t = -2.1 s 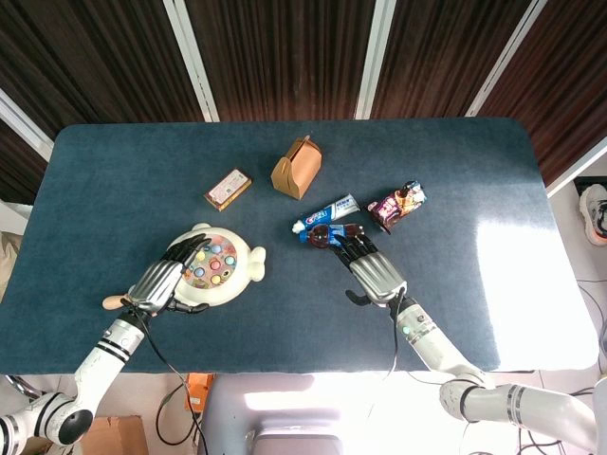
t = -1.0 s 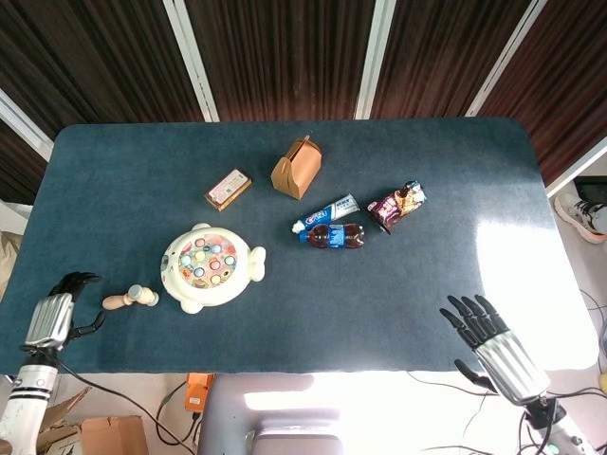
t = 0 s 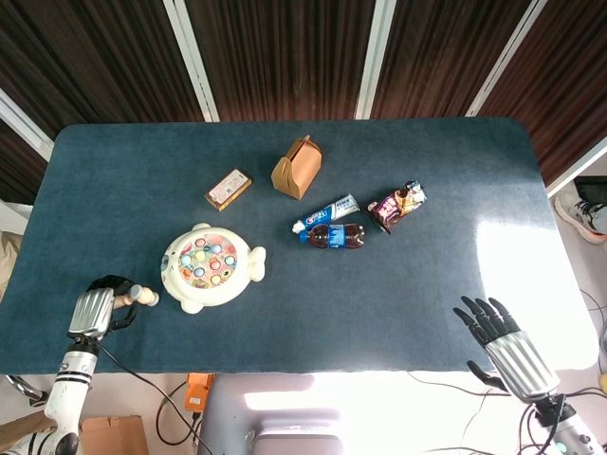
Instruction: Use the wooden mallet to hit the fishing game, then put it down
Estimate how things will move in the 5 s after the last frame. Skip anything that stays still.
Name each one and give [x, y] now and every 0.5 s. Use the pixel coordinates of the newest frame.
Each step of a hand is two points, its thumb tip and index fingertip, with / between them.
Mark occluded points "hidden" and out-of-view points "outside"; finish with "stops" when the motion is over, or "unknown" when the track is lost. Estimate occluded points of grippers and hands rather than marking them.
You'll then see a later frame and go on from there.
wooden toy mallet: [133, 298] [133, 298] [133, 297] [133, 294] [128, 287] [137, 270] [160, 256] [179, 249] [183, 248] [185, 249] [193, 245]
left robot hand: [135, 304]/[134, 286] [137, 303]/[140, 287] [137, 300]/[138, 286] [136, 297]/[134, 284] [131, 290]/[127, 277] [142, 274]/[134, 260] [165, 259]/[157, 244] [180, 253]/[175, 238] [185, 252]/[180, 238] [188, 254]/[184, 240] [195, 249]/[191, 235]

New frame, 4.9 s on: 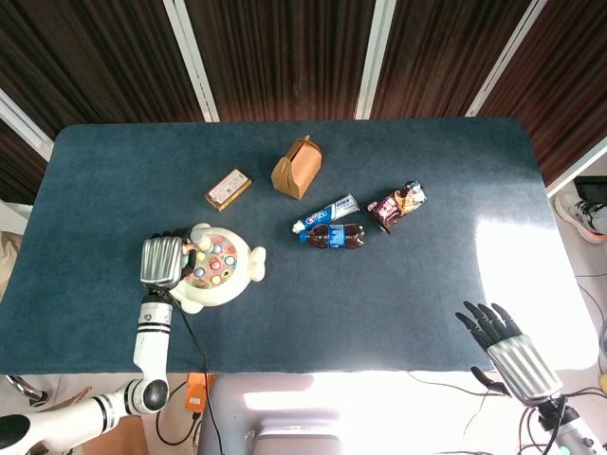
wooden toy mallet: [191, 246] [201, 243] [204, 244] [184, 249] [122, 283] [130, 303] [131, 304] [132, 306] [132, 307] [132, 308] [138, 320]
left robot hand: [193, 249]/[189, 235] [204, 248]/[200, 233] [206, 249]/[203, 234] [186, 253]/[182, 238] [124, 287]/[118, 272] [132, 307]/[126, 292] [133, 308]/[128, 294] [133, 310]/[129, 295] [134, 311]/[129, 296] [134, 311]/[130, 296] [140, 325]/[136, 302]

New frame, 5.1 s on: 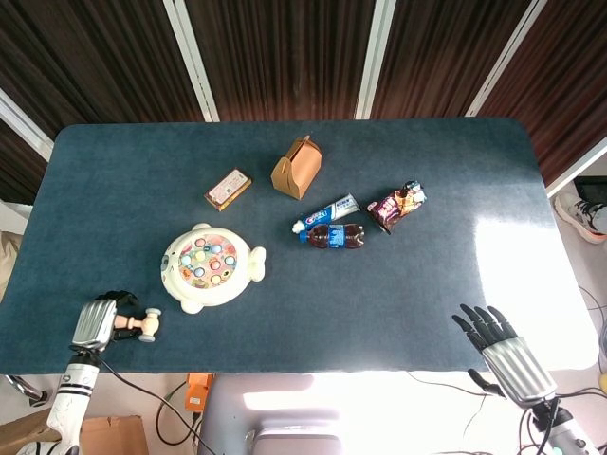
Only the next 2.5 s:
left robot hand: [141, 329]/[138, 303] [151, 326]/[147, 306] [151, 315]/[145, 300] [150, 310]/[140, 293] [143, 314]/[131, 279] [134, 319]/[118, 261]

